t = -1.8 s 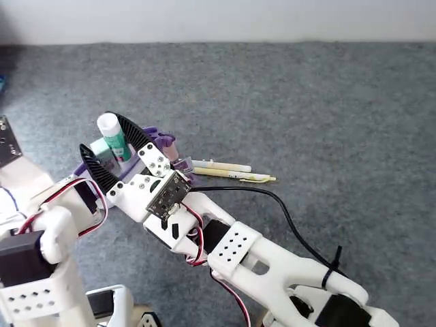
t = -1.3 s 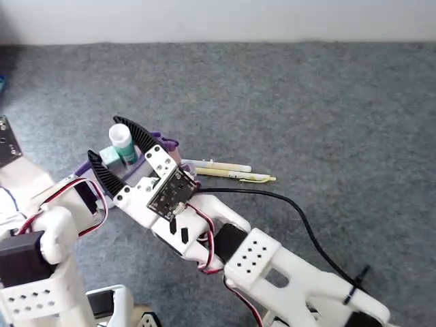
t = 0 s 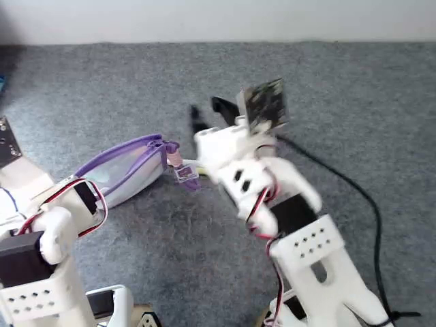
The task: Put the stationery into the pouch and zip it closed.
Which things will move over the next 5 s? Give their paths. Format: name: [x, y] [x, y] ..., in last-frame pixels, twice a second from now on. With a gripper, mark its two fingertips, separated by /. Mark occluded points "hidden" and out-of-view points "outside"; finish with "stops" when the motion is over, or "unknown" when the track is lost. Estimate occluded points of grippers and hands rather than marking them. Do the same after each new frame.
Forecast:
pastel blue and peach pen: [213, 166] [213, 166] [213, 166] [214, 166] [216, 155] [249, 164] [269, 177] [273, 187] [274, 188] [271, 188] [266, 188]
yellow pen: [231, 174] [231, 174] [231, 174] [231, 174] [239, 171] [273, 189] [290, 205] [288, 217] stops
right gripper: [193, 106]/[213, 99] [238, 155]/[260, 144] [230, 165]/[248, 152] [215, 175]/[229, 160] [218, 168]/[230, 154] [253, 182]/[263, 166] [274, 196]/[283, 179] [277, 200]/[287, 184] [252, 184]/[266, 171] [254, 177]/[262, 171] [250, 164]/[259, 160]

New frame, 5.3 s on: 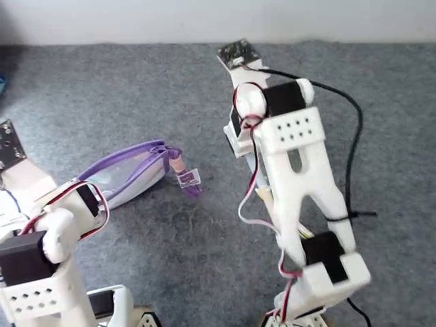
pastel blue and peach pen: [263, 189] [225, 167] [134, 126] [121, 139] [131, 166] hidden hidden hidden hidden hidden hidden
yellow pen: [290, 219] hidden hidden hidden hidden hidden [290, 219] [287, 217] [282, 213] [276, 209] [199, 153]
right gripper: [248, 157]/[258, 153] [211, 123]/[228, 119] [118, 86]/[141, 76] [133, 89]/[156, 79] [178, 102]/[200, 94] [245, 150]/[262, 146] [257, 196]/[275, 185] [257, 200]/[273, 189] [257, 189]/[270, 181] [258, 177]/[267, 173] [191, 130]/[207, 125]

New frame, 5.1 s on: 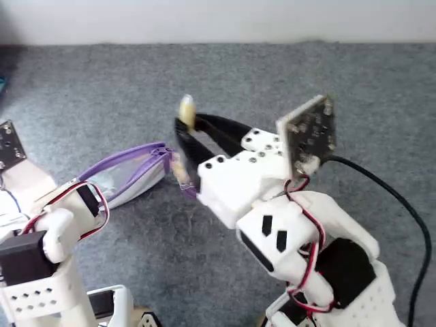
yellow pen: [183, 142] [134, 114] [138, 147] [138, 162] hidden hidden hidden hidden [128, 185] stops
right gripper: [177, 121]/[196, 116] [127, 93]/[146, 89] [132, 122]/[167, 109] [149, 121]/[169, 112] [142, 132]/[149, 129] [178, 145]/[185, 141] [190, 185]/[204, 173] [179, 182]/[197, 167] [170, 177]/[191, 161] [169, 174]/[180, 166] [172, 175]/[181, 167]

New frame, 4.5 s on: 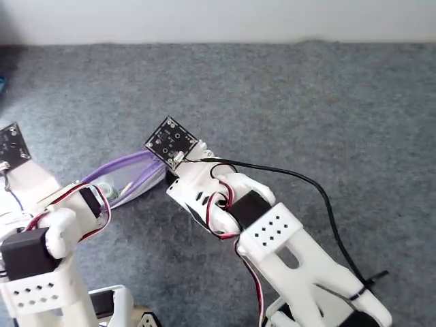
clear pouch with purple trim: [125, 179] [125, 179] [131, 180] [139, 180] [148, 181] [168, 164] [195, 134] [197, 172] [192, 167] [180, 165] [174, 177]
green and white glue stick: [108, 191] [108, 191] hidden hidden hidden hidden hidden [169, 168] hidden hidden hidden
pastel blue and peach pen: hidden hidden hidden hidden [158, 185] hidden hidden [198, 177] [199, 186] [189, 187] [186, 200]
yellow pen: [129, 186] [129, 186] [134, 187] [142, 189] [150, 191] hidden hidden [196, 198] [194, 192] [190, 190] hidden
left gripper: [88, 196]/[91, 198] [88, 196]/[91, 198] [92, 193]/[104, 192] [98, 187]/[126, 180] [104, 181]/[147, 169] [115, 161]/[167, 148] [131, 131]/[186, 120] [125, 129]/[186, 117] [120, 150]/[181, 142] [121, 172]/[180, 168] [121, 178]/[179, 174]
right gripper: [169, 174]/[180, 166] [172, 175]/[181, 167] [179, 183]/[187, 176] [188, 196]/[196, 189] [197, 209]/[205, 201] [215, 204]/[225, 197] [239, 188]/[252, 180] [238, 176]/[250, 170] [227, 146]/[238, 139] [181, 126]/[190, 120] [164, 146]/[173, 138]

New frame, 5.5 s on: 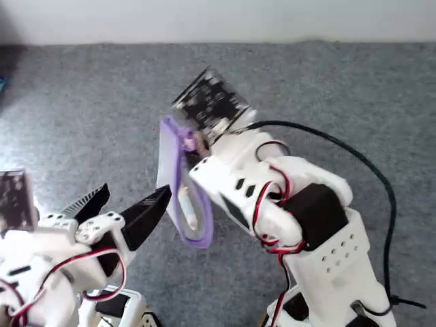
clear pouch with purple trim: [184, 181] [190, 160] [169, 170] [174, 184] [190, 161] [205, 128] [221, 95] [183, 138] [189, 162] [196, 160] [201, 147]
green and white glue stick: hidden hidden [166, 186] hidden hidden hidden [222, 106] hidden hidden hidden hidden
pastel blue and peach pen: [187, 206] [191, 188] hidden hidden hidden hidden hidden hidden [171, 184] [182, 187] [187, 172]
yellow pen: [187, 200] [188, 185] hidden hidden hidden hidden hidden hidden hidden [176, 185] [190, 166]
left gripper: [106, 184]/[170, 186] [89, 189]/[149, 184] [127, 180]/[182, 184] [132, 184]/[186, 188] [127, 189]/[182, 194] [122, 192]/[179, 199] [117, 196]/[176, 204] [117, 196]/[176, 204] [115, 195]/[175, 206] [118, 196]/[177, 206] [108, 185]/[163, 186]
right gripper: [187, 151]/[201, 141] [195, 113]/[212, 103] [162, 113]/[175, 102] [186, 153]/[196, 143] [199, 124]/[211, 115] [207, 76]/[219, 66] [214, 29]/[228, 18] [180, 130]/[188, 119] [209, 154]/[218, 144] [211, 152]/[219, 142] [217, 130]/[226, 120]

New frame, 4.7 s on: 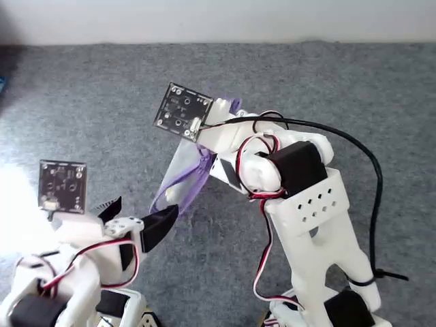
clear pouch with purple trim: [193, 158] [206, 140] [201, 139] [196, 138] [197, 133] [193, 132] [190, 134] [192, 149] [205, 164] [225, 163] [246, 169]
green and white glue stick: hidden hidden hidden [192, 154] [192, 154] [188, 150] [184, 142] [189, 158] [204, 174] [221, 173] [243, 188]
mint green eraser: hidden hidden hidden [181, 165] hidden hidden [170, 144] hidden hidden hidden hidden
pastel blue and peach pen: [178, 184] [193, 163] [193, 170] [192, 176] [206, 171] [202, 167] [196, 167] hidden hidden hidden hidden
yellow pen: [176, 185] [198, 154] hidden hidden [204, 168] [200, 167] [198, 165] hidden hidden hidden hidden
left gripper: [121, 197]/[178, 205] [99, 178]/[153, 173] [103, 174]/[158, 172] [107, 170]/[164, 170] [122, 173]/[182, 181] [135, 173]/[193, 184] [129, 161]/[184, 167] [113, 145]/[167, 147] [114, 137]/[169, 138] [136, 141]/[188, 142] [170, 143]/[220, 151]
right gripper: [211, 151]/[219, 141] [221, 116]/[231, 106] [214, 96]/[226, 85] [208, 76]/[220, 63] [197, 68]/[210, 55] [195, 64]/[208, 52] [203, 72]/[217, 60] [213, 103]/[226, 90] [237, 146]/[249, 134] [276, 161]/[285, 150] [289, 202]/[298, 191]

